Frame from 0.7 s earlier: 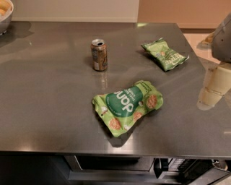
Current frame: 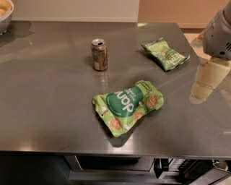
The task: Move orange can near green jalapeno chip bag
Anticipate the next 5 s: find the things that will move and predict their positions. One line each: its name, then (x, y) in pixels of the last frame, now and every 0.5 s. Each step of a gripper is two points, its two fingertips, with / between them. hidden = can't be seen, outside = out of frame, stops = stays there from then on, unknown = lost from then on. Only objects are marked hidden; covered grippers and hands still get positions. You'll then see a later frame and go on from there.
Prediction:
robot gripper with tan fingers: (195, 101)/(193, 44) (176, 89)/(179, 40) (157, 77)/(165, 35) (139, 66)/(151, 31) (125, 61)/(139, 29) (113, 58)/(128, 28) (105, 57)/(120, 28) (99, 58)/(114, 29) (95, 58)/(109, 31) (93, 57)/(102, 37) (94, 55)/(99, 44)

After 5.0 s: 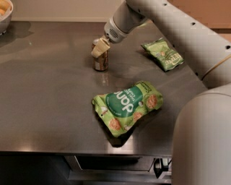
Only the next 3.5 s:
orange soda can: (100, 55) (110, 54) (122, 51) (134, 49) (139, 49) (142, 50) stops
robot gripper with tan fingers: (94, 55)/(99, 44) (104, 53)/(108, 42) (116, 50)/(120, 40) (129, 48)/(132, 37) (134, 48)/(137, 38) (136, 49)/(139, 39) (137, 50)/(140, 40) (136, 53)/(142, 38)

